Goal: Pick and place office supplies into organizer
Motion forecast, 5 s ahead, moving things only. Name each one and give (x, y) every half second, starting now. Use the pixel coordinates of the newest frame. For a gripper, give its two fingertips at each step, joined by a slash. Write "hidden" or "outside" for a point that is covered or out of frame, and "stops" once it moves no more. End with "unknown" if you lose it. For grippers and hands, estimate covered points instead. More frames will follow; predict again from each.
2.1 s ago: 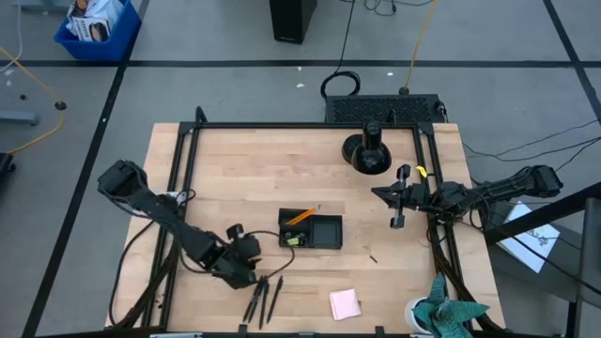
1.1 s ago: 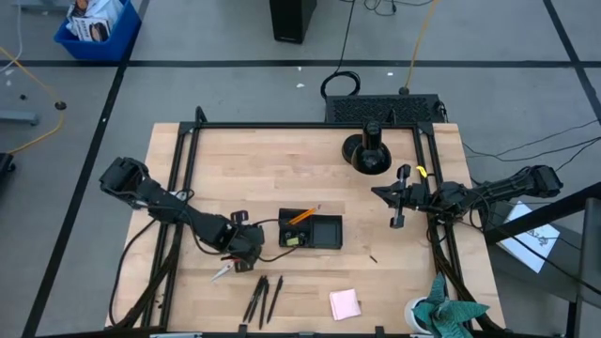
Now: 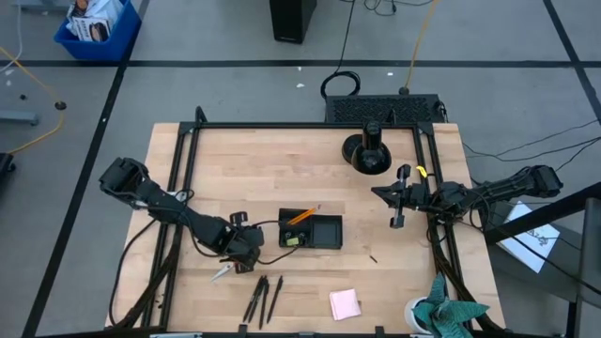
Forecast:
red-handled scissors: (232, 266) (240, 261) (242, 259) hidden (264, 239) (288, 228) (303, 214) stops
robot's left gripper: (254, 238)/(255, 247) (254, 241)/(254, 249) (256, 246)/(256, 247) (263, 240)/(263, 241) (276, 235)/(276, 236) (299, 224)/(299, 225) (310, 202)/(310, 203) (318, 206)/(318, 208) (317, 200)/(317, 201) (316, 205)/(317, 206) (317, 211)/(319, 218)

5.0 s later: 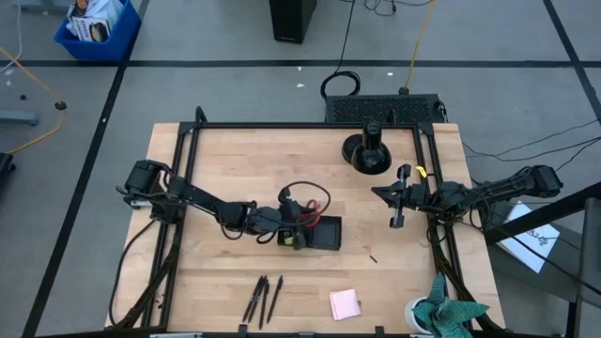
robot's left gripper: (317, 211)/(319, 218) (315, 210)/(318, 222) (311, 210)/(314, 222) (310, 211)/(312, 223) (300, 207)/(302, 219) (274, 221)/(277, 232) (262, 252)/(265, 264) (256, 274)/(260, 283) (257, 282)/(261, 292) (252, 303)/(254, 309) (239, 311)/(239, 311)

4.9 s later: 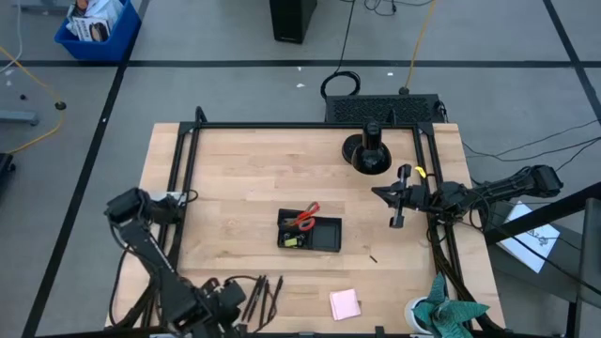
black pen: (253, 299) hidden hidden hidden hidden hidden hidden hidden hidden hidden (272, 242)
robot's left gripper: (240, 312)/(241, 312) (239, 304)/(239, 305) (251, 289)/(254, 292) (252, 283)/(259, 291) (251, 285)/(259, 293) (249, 285)/(256, 293) (247, 283)/(253, 292) (251, 288)/(252, 289) (255, 282)/(256, 284) (267, 265)/(267, 266) (279, 228)/(279, 228)

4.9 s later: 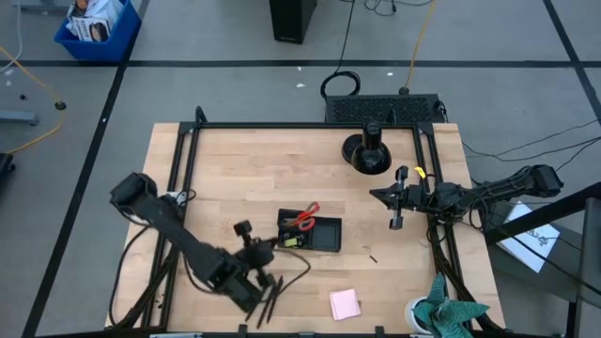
black pen: (267, 249) (290, 217) (297, 207) (299, 211) (301, 216) (300, 218) stops
robot's left gripper: (277, 237)/(277, 238) (299, 213)/(299, 213) (302, 201)/(302, 202) (303, 210)/(303, 210) (306, 213)/(306, 214) (305, 211)/(305, 215) (301, 206)/(302, 212) (262, 232)/(265, 238) (265, 287)/(267, 290) (265, 287)/(267, 290) (263, 281)/(271, 293)

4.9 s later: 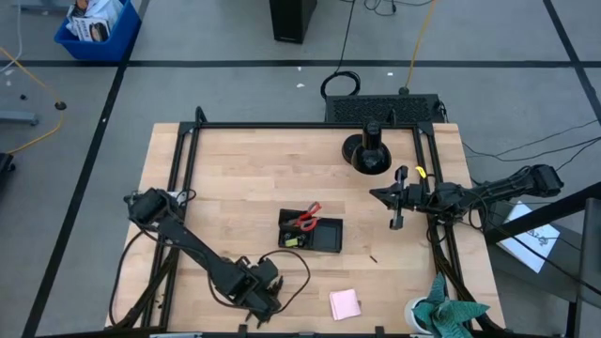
black pen: hidden hidden hidden (267, 272) (267, 255) (282, 229) (299, 214) stops
robot's left gripper: (262, 281)/(270, 292) (261, 279)/(266, 287) (265, 283)/(265, 284) (272, 268)/(273, 269) (279, 245)/(279, 245) (292, 226)/(292, 227) (307, 211)/(307, 212) (305, 211)/(305, 211) (298, 210)/(298, 210) (299, 212)/(299, 212) (299, 215)/(299, 215)

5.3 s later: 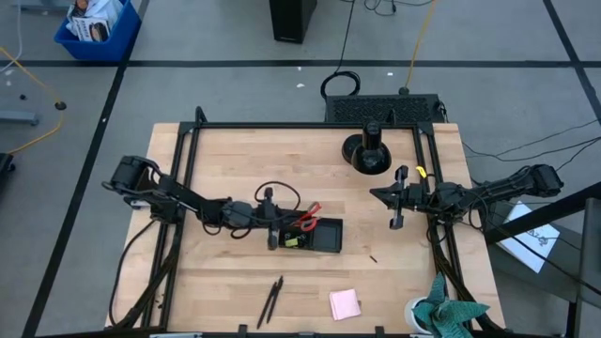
robot's left gripper: (299, 216)/(299, 217) (299, 215)/(299, 219) (301, 211)/(302, 215) (289, 252)/(291, 257) (290, 304)/(290, 307) (283, 303)/(283, 303) (276, 300)/(276, 300) (272, 301)/(272, 301) (260, 298)/(260, 298) (270, 303)/(270, 303) (263, 314)/(263, 314)

